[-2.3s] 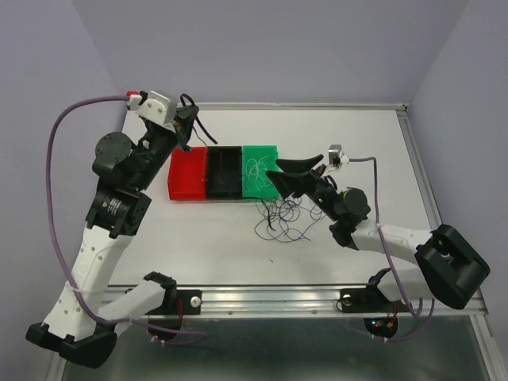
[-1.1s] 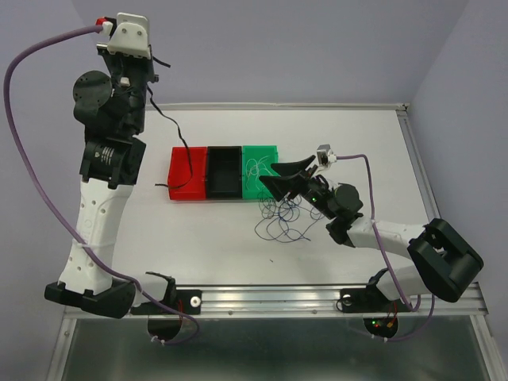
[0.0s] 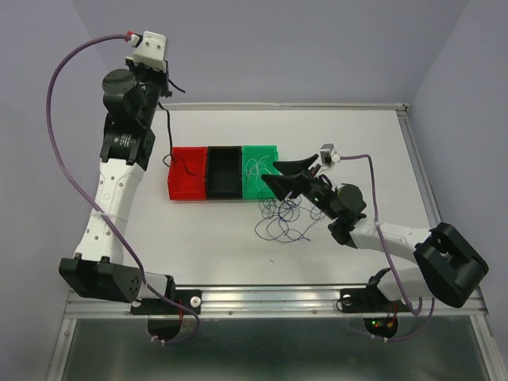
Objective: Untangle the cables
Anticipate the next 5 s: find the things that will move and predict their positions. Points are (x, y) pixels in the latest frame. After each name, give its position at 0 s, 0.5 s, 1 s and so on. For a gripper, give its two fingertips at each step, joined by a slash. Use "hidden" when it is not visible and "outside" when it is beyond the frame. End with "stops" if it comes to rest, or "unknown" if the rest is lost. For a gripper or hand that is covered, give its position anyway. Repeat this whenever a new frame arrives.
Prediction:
thick black cable: (169, 124) (176, 121) (186, 121) (191, 128) (191, 136) (180, 152) (184, 168) (188, 174) stops
robot's left gripper: (164, 59)/(164, 59) (174, 61)/(174, 61) (193, 73)/(193, 73) (216, 80)/(216, 80) (196, 88)/(196, 88) (167, 114)/(167, 114) (178, 141)/(178, 141) (185, 155)/(185, 155) (197, 165)/(197, 165) (193, 166)/(197, 168) (185, 155)/(193, 158)

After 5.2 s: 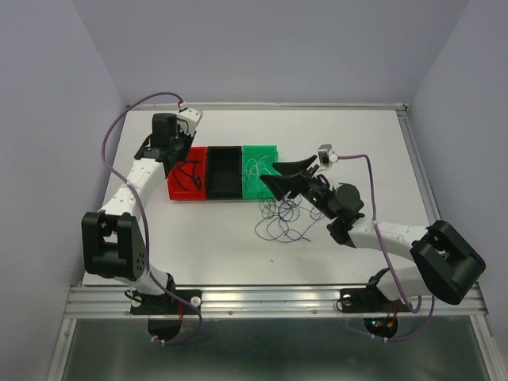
robot's left gripper: (180, 148)/(186, 150) (187, 167)/(187, 167) (182, 153)/(187, 156) (187, 137)/(198, 143) (209, 125)/(222, 133) (225, 159)/(234, 166) (233, 155)/(243, 166) (234, 158)/(244, 168) (236, 159)/(246, 170) (243, 167)/(253, 181) (259, 184)/(264, 204)
robot's right gripper: (261, 174)/(272, 163) (261, 174)/(272, 164) (259, 157)/(277, 154) (284, 192)/(305, 190) (290, 194)/(292, 194) (293, 179)/(293, 179) (282, 184)/(299, 182) (283, 188)/(303, 186) (286, 184)/(286, 184) (267, 185)/(267, 185) (265, 187)/(265, 187)

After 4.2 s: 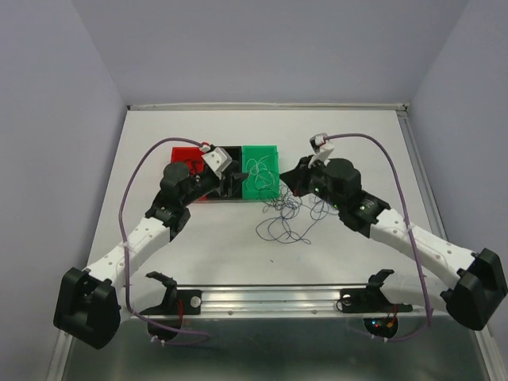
thin black cable: (275, 198) (268, 202) (269, 217) (268, 220) (254, 212) (247, 213) (239, 200) (243, 175) (225, 171) (233, 200) (223, 209)
thin black cable: (284, 202) (283, 209) (281, 216) (280, 217) (276, 214) (271, 214) (273, 202) (296, 173) (326, 175) (307, 204) (300, 213)
thin blue cable: (294, 218) (294, 220) (294, 221) (294, 221) (294, 222) (294, 222) (295, 221) (299, 216) (310, 212) (304, 219) (302, 221)
robot's left gripper: (239, 162)/(249, 174) (244, 168)/(254, 187) (269, 193)/(273, 213) (281, 203)/(281, 205) (273, 188)/(273, 188) (265, 188)/(265, 188) (246, 170)/(246, 170) (212, 150)/(212, 150) (180, 144)/(180, 144) (230, 164)/(230, 164) (239, 170)/(239, 170)
robot's right gripper: (279, 176)/(279, 176) (266, 183)/(266, 183) (267, 189)/(267, 189) (267, 190)/(267, 190) (280, 194)/(284, 175) (260, 220)/(265, 197) (259, 197)/(259, 197) (314, 166)/(314, 166) (355, 172)/(355, 172) (299, 187)/(323, 184) (259, 221)/(266, 203)

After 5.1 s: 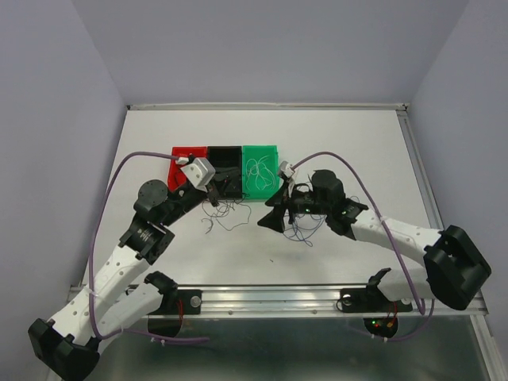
thin black cable: (221, 210) (227, 208) (230, 184) (190, 161) (143, 149) (140, 146) (168, 146) (180, 165) (186, 170) (186, 171) hidden
thin black cable: (300, 214) (293, 207) (281, 197) (298, 183) (319, 174) (327, 174) (286, 166) (291, 152) stops
robot's left gripper: (239, 169)/(239, 169) (237, 167)/(237, 167) (220, 154)/(220, 154) (151, 136)/(151, 136) (115, 129)/(115, 129) (124, 121)/(124, 121) (167, 134)/(167, 134) (188, 160)/(188, 160) (184, 163)/(194, 165) (173, 150)/(189, 155) (174, 149)/(191, 154)
robot's right gripper: (257, 224)/(263, 206) (245, 219)/(247, 200) (243, 197)/(243, 197) (313, 166)/(313, 166) (337, 173)/(337, 173) (335, 165)/(335, 165) (281, 147)/(281, 147) (286, 127)/(286, 127) stops

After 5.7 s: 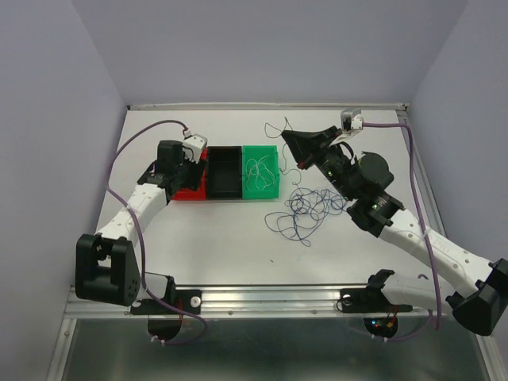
thin black cable: (287, 156) (287, 156) (287, 156) (278, 160) (269, 152) (271, 135) (282, 122) (299, 123) (307, 133) (304, 164) (263, 164)
thin blue cable: (305, 213) (305, 213) (305, 213) (304, 213) (303, 214) (305, 214) (306, 214) (306, 213) (305, 213) (297, 217) (286, 225)
robot's left gripper: (182, 172)/(198, 179) (190, 179)/(190, 179) (192, 172)/(192, 172) (175, 151)/(190, 157) (173, 136)/(200, 149) (218, 143)/(235, 163) (268, 163)/(277, 185) (300, 168)/(308, 181) (305, 174)/(305, 174) (292, 143)/(292, 143) (253, 144)/(253, 144)
robot's right gripper: (281, 132)/(281, 132) (280, 133)/(280, 133) (280, 133)/(280, 133) (270, 137)/(270, 137) (259, 127)/(259, 127) (264, 84)/(264, 84) (292, 77)/(292, 77) (303, 80)/(303, 80) (324, 94)/(324, 94) (320, 149)/(320, 149) (262, 178)/(262, 178)

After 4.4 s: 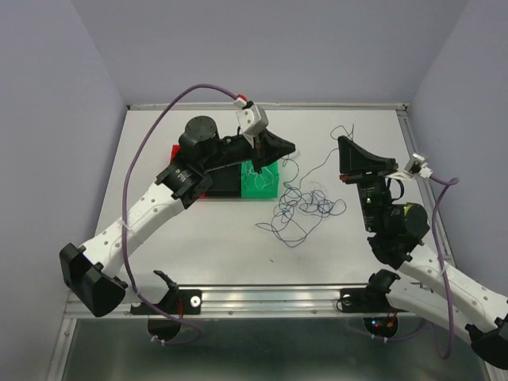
thin black cable: (313, 164) (270, 164) (234, 164) (198, 163) (184, 164) (185, 167) (186, 168) (187, 170) (187, 171) hidden hidden
thin blue cable: (300, 214) (286, 225) stops
robot's left gripper: (295, 148)/(295, 148) (272, 144)/(272, 144) (183, 134)/(183, 134) (163, 140)/(163, 140) (184, 143)/(184, 143) (183, 153)/(183, 153) (182, 151)/(182, 151) (187, 162)/(187, 162) (172, 147)/(183, 150) (178, 151)/(195, 157) (206, 171)/(221, 182)
robot's right gripper: (336, 137)/(336, 137) (276, 177)/(276, 177) (211, 168)/(211, 168) (187, 160)/(187, 160) (193, 162)/(193, 162) (193, 165)/(199, 163) (210, 160)/(219, 156) (230, 157)/(241, 154) (235, 157)/(245, 154) (238, 160)/(249, 157) (250, 160)/(262, 157)

